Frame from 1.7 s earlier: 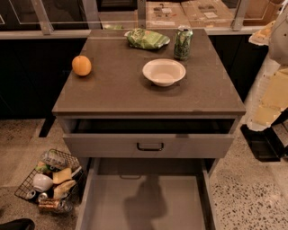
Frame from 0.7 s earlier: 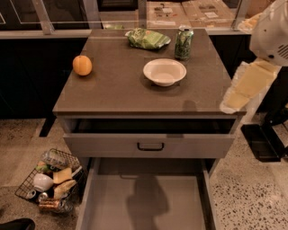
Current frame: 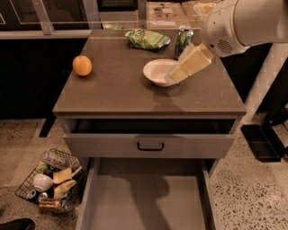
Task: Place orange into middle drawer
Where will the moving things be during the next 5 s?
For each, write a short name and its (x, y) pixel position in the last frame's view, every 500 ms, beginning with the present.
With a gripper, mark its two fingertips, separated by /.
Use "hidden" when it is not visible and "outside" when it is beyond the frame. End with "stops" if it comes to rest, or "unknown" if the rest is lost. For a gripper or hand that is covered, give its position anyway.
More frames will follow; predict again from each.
robot gripper with yellow fingers: (168, 81)/(195, 8) (159, 70)/(187, 4) (150, 58)/(179, 0) (136, 49)/(165, 0) (117, 49)/(148, 5) (99, 54)/(133, 15) (86, 60)/(121, 27) (74, 64)/(109, 36) (61, 65)/(99, 37) (60, 71)/(94, 46) (61, 74)/(92, 52)

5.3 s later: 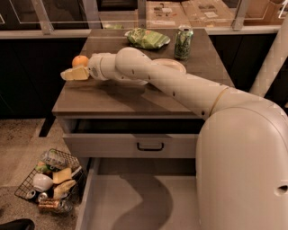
orange: (81, 65) (79, 66) (78, 66) (77, 66) (74, 59) (70, 48) (68, 40) (70, 68) (81, 95) (107, 115) (148, 116)
robot gripper with yellow fingers: (63, 75)/(90, 56) (66, 71)/(83, 58) (66, 70)/(81, 59) (66, 70)/(80, 59) (62, 63)/(77, 52) (57, 53)/(73, 41) (54, 46)/(72, 31) (54, 77)/(75, 56) (65, 106)/(85, 82) (91, 125)/(109, 100) (134, 124)/(151, 103)

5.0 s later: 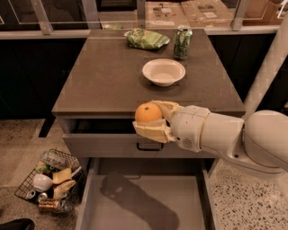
orange: (148, 116) (147, 116) (154, 125) (166, 151) (175, 177) (169, 175) (160, 173) (155, 177) (149, 181) (151, 190) (152, 195)
robot gripper with yellow fingers: (134, 124)/(151, 103) (132, 124)/(150, 103) (140, 133)/(157, 114) (154, 160)/(168, 140) (163, 185)/(175, 166) (159, 182)/(170, 164) (151, 181)/(161, 164) (146, 185)/(155, 168) (141, 189)/(150, 173) (143, 198)/(152, 182) (144, 202)/(153, 186)

